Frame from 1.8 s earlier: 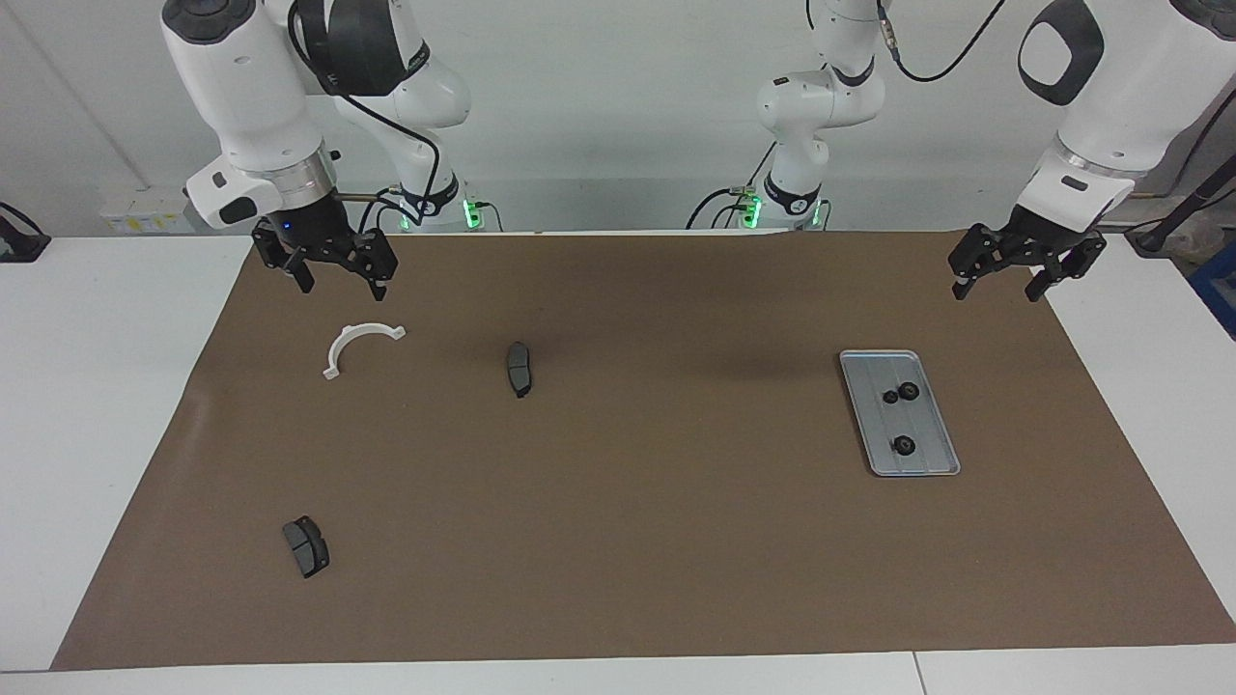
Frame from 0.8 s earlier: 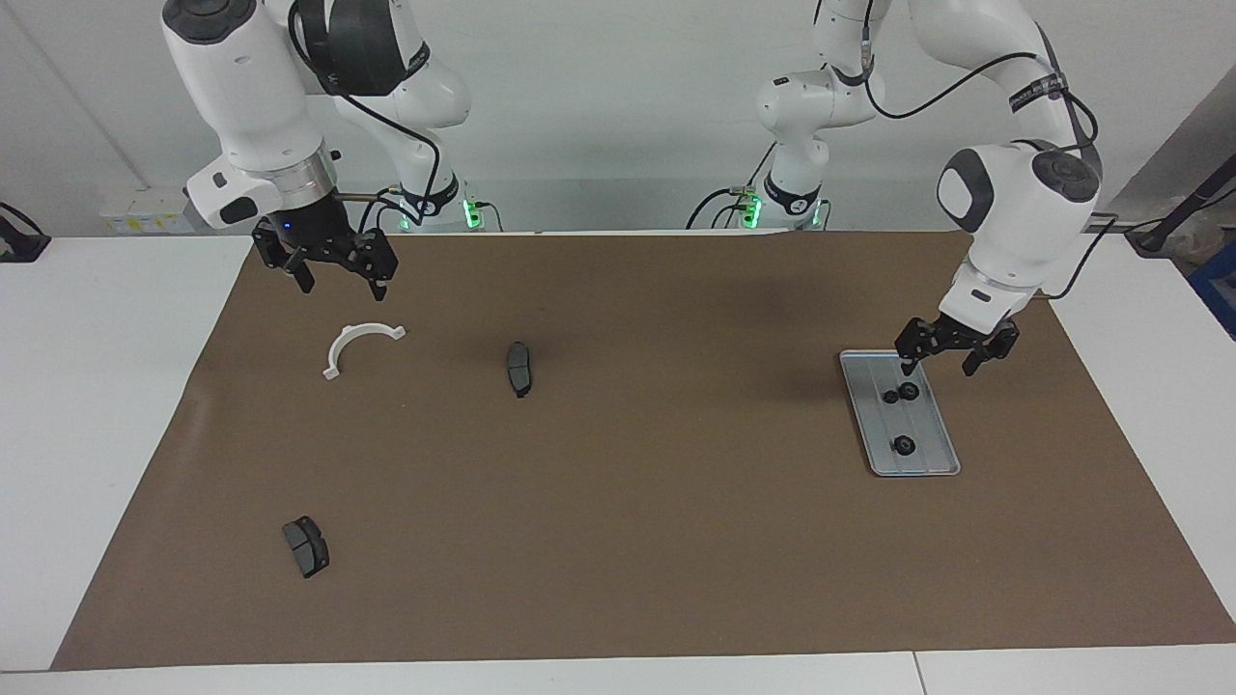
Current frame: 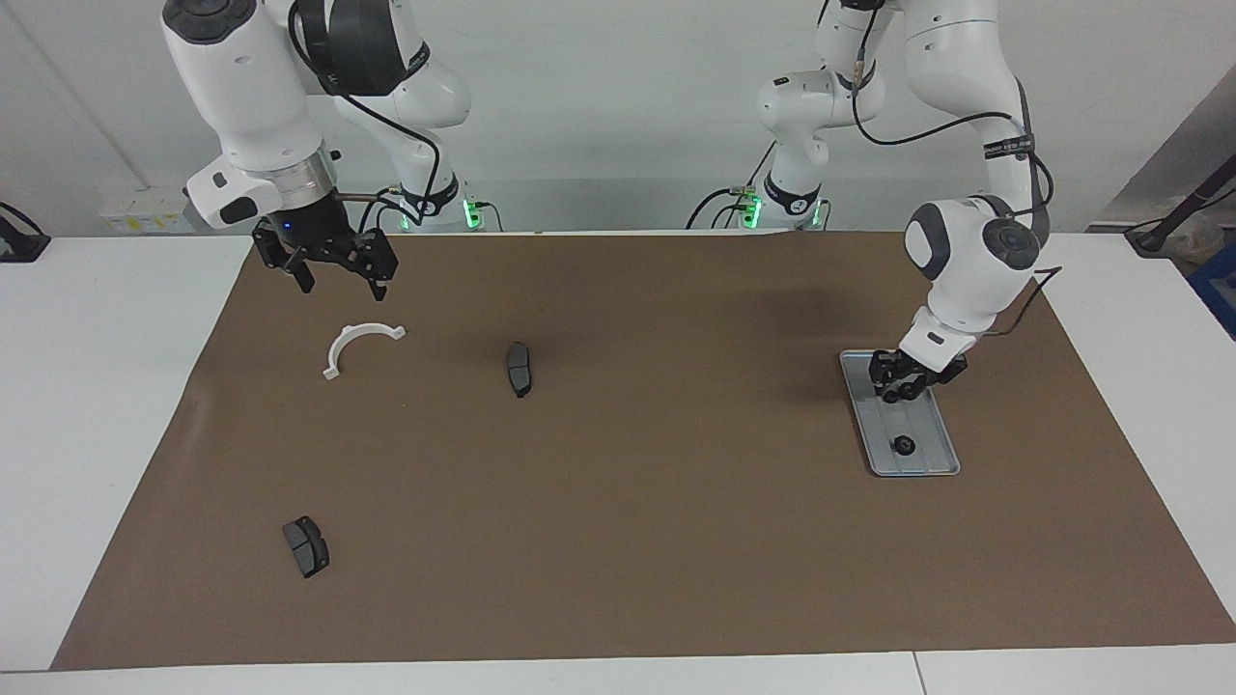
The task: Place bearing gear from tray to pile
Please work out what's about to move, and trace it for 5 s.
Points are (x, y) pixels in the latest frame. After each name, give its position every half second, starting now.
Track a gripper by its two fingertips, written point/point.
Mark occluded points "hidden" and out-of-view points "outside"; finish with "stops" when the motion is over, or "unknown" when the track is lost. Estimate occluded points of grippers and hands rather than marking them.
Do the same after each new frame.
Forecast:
small black bearing gear: (890, 396) (890, 396) (890, 396) (888, 397) (865, 406) (778, 404) (693, 401) (670, 404) stops
robot's left gripper: (881, 394)/(915, 393) (876, 393)/(904, 393) (875, 398)/(899, 398) (880, 400)/(893, 400) (883, 411)/(897, 410) (768, 410)/(781, 407) (674, 396)/(689, 392) (658, 400)/(703, 387) (786, 437)/(830, 422) (866, 435)/(915, 426) (894, 443)/(934, 435)
robot's right gripper: (311, 287)/(378, 295) (311, 287)/(378, 295) (312, 287)/(378, 295) (312, 287)/(379, 295) (312, 287)/(379, 295) (312, 287)/(379, 295) (313, 287)/(379, 295) (313, 290)/(381, 296) (379, 313)/(446, 316) (481, 343)/(543, 348) (550, 373)/(609, 379)

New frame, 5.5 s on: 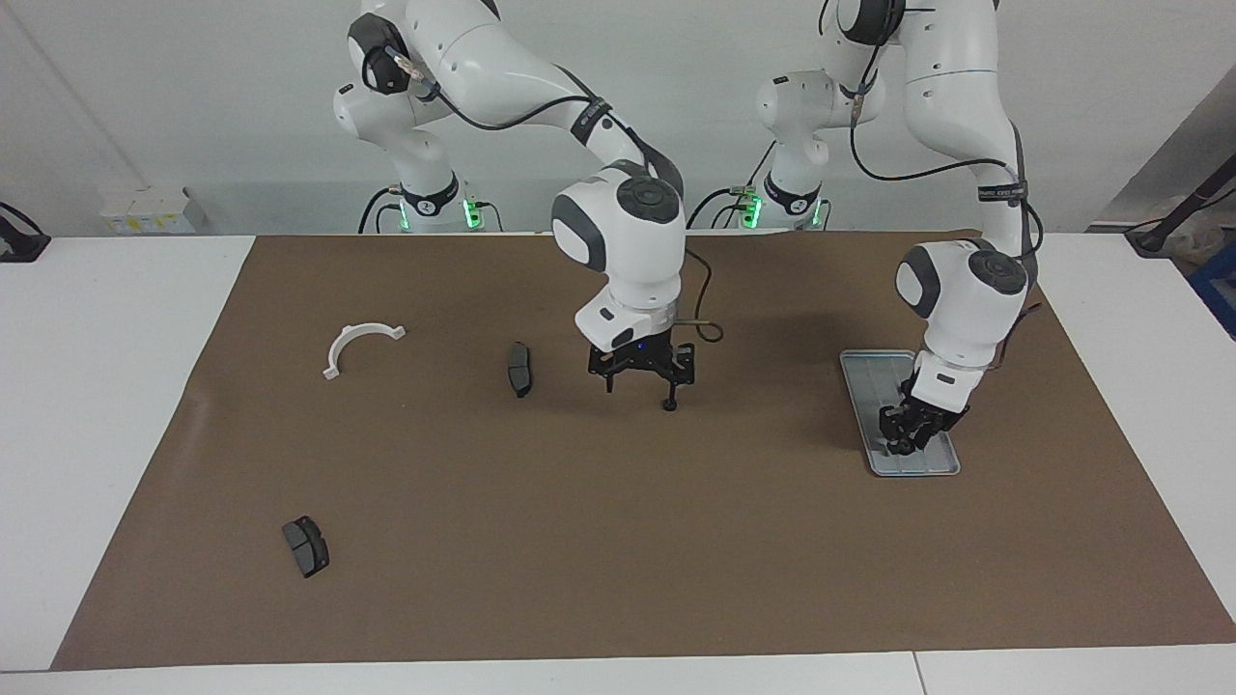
small black bearing gear: (670, 404) (670, 404) (670, 404) (670, 404) (670, 404) (622, 421) (563, 437) (461, 439) (383, 437) (338, 434) (328, 434)
black bearing gear: (904, 444) (903, 447) (906, 450) (898, 454) (850, 454) (788, 443) (722, 430) (668, 411) (643, 404) stops
robot's left gripper: (894, 452)/(921, 447) (896, 452)/(914, 448) (903, 456)/(922, 452) (895, 460)/(913, 455) (847, 461)/(864, 456) (796, 456)/(813, 450) (719, 439)/(736, 433) (646, 409)/(663, 405) (623, 401)/(658, 393) (753, 450)/(796, 431) (863, 438)/(912, 425)
robot's right gripper: (609, 388)/(666, 395) (642, 400)/(695, 408) (646, 409)/(689, 415) (650, 409)/(681, 414) (664, 406)/(678, 407) (658, 407)/(671, 409) (556, 439)/(571, 442) (450, 434)/(464, 435) (377, 435)/(391, 435) (315, 434)/(329, 434) (321, 435)/(366, 432)

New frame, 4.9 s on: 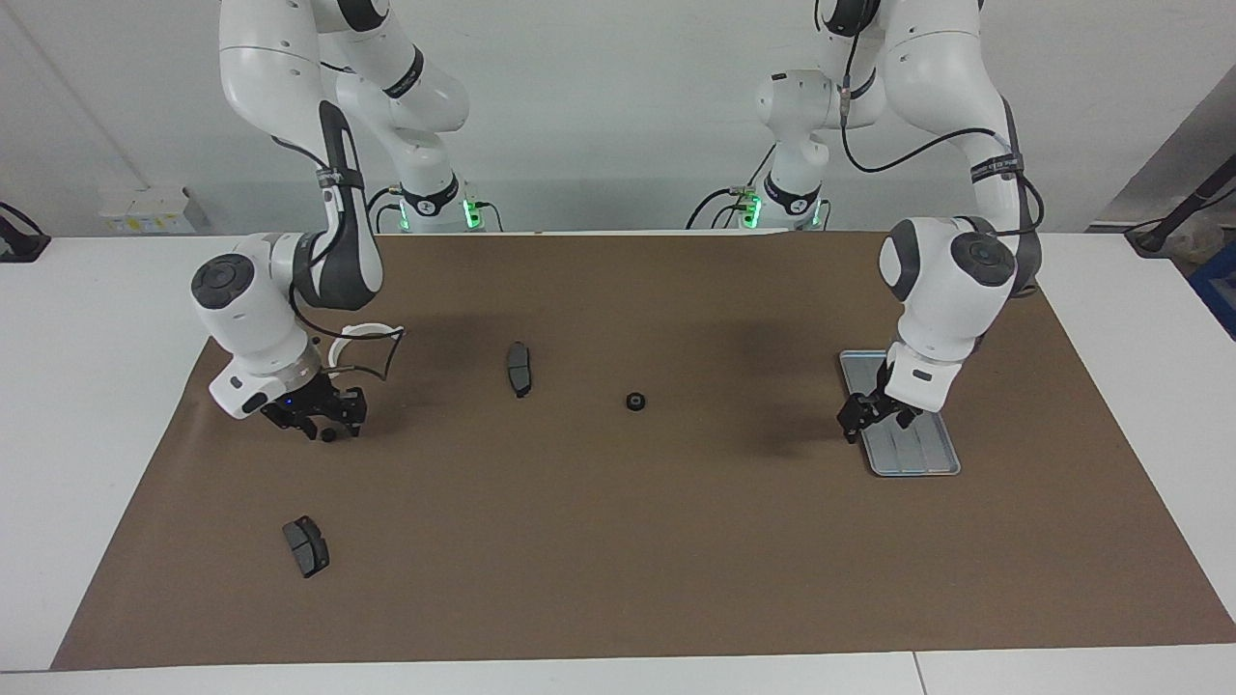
black bearing gear: (635, 402) (635, 402) (635, 402) (635, 402) (635, 402) (629, 404) (615, 411) (557, 433) (446, 470) (387, 488) (380, 494)
black bearing gear: hidden (910, 390) (910, 390) (910, 390) (907, 389) (903, 393) (898, 404) (841, 408) (725, 398) (662, 393) (655, 398)
robot's left gripper: (855, 439)/(903, 426) (895, 418)/(944, 413) (894, 405)/(937, 401) (891, 399)/(930, 395) (892, 395)/(925, 391) (899, 395)/(917, 394) (905, 406)/(923, 404) (851, 422)/(868, 417) (712, 404)/(728, 398) (643, 398)/(664, 393) (671, 418)/(714, 402)
robot's right gripper: (317, 435)/(356, 432) (425, 418)/(482, 418) (534, 402)/(589, 404) (598, 418)/(651, 421) (615, 406)/(666, 411) (615, 408)/(658, 413) (625, 412)/(642, 414) (557, 441)/(575, 445) (431, 481)/(450, 484) (363, 497)/(382, 499) (351, 497)/(395, 500)

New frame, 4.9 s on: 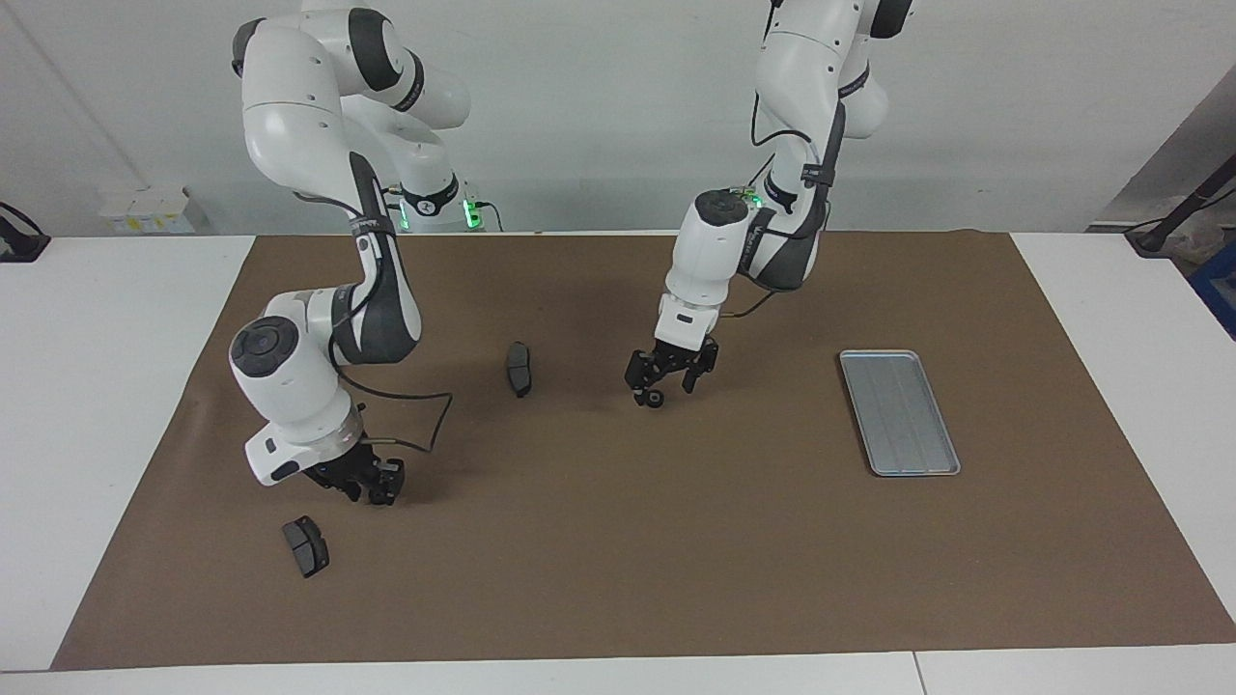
black bearing gear: (655, 398) (655, 398) (655, 398) (655, 398) (655, 398) (655, 398) (655, 398) (647, 404) (603, 410) (524, 402) (449, 395)
robot's left gripper: (642, 406)/(686, 394) (789, 424)/(833, 406) (875, 376)/(928, 368) (924, 292)/(985, 281) (917, 295)/(977, 285) (913, 303)/(971, 294) stops
robot's right gripper: (357, 497)/(389, 500) (367, 490)/(426, 489) (464, 467)/(523, 467) (569, 424)/(625, 428) (621, 402)/(674, 406) (626, 401)/(677, 405) (640, 401)/(674, 402) (644, 405)/(662, 406) (603, 420)/(623, 422) (505, 401)/(525, 403) (437, 397)/(456, 397)

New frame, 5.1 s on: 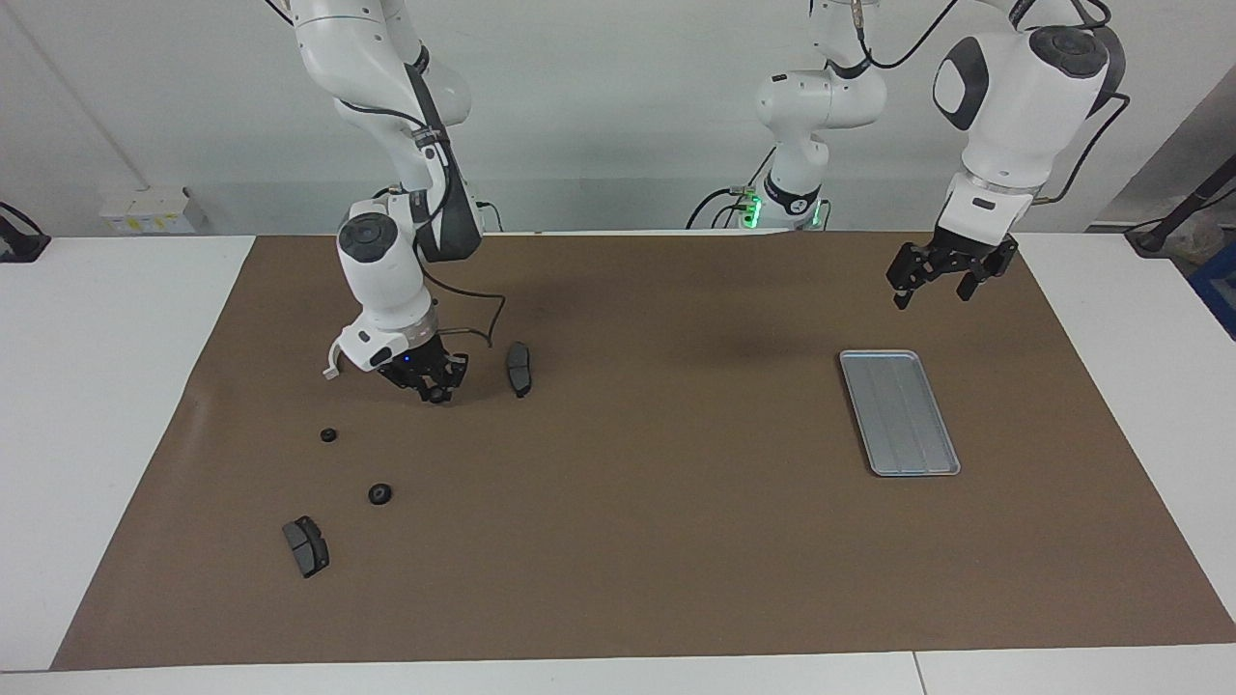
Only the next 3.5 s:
robot's right gripper: (429, 398)/(448, 397) (401, 396)/(434, 395) (375, 386)/(434, 382) (329, 346)/(398, 343) (315, 295)/(387, 294) (306, 281)/(378, 281) (287, 268)/(359, 271) (294, 262)/(364, 264)

